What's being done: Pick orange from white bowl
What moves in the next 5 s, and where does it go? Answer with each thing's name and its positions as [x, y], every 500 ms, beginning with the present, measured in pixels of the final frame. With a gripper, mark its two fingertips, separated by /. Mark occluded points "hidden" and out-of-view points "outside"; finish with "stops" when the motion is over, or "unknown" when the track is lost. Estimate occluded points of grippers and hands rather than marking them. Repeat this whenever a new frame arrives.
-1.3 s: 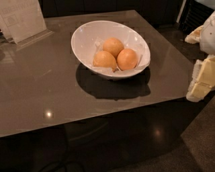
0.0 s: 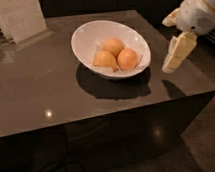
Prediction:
robot gripper: [167, 70]/[163, 23] [156, 63]/[153, 25] [145, 57]/[143, 27] [141, 52]/[141, 36] [134, 51]/[133, 38] [132, 55]/[130, 41] [129, 59]/[128, 45] [127, 64]/[126, 48] [127, 66]/[126, 49] [126, 67]/[126, 51] [126, 69]/[127, 53]

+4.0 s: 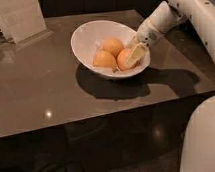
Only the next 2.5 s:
orange: [127, 59] [128, 59] [128, 59] [129, 59] [131, 55] [134, 48]
orange: [113, 48] [114, 48] [114, 48] [114, 48] [115, 49] [119, 52]
robot gripper: [127, 66]/[126, 49] [126, 67]/[126, 51] [126, 69]/[127, 53] [127, 69]/[128, 53] [129, 66]/[131, 49] [132, 60]/[133, 42]

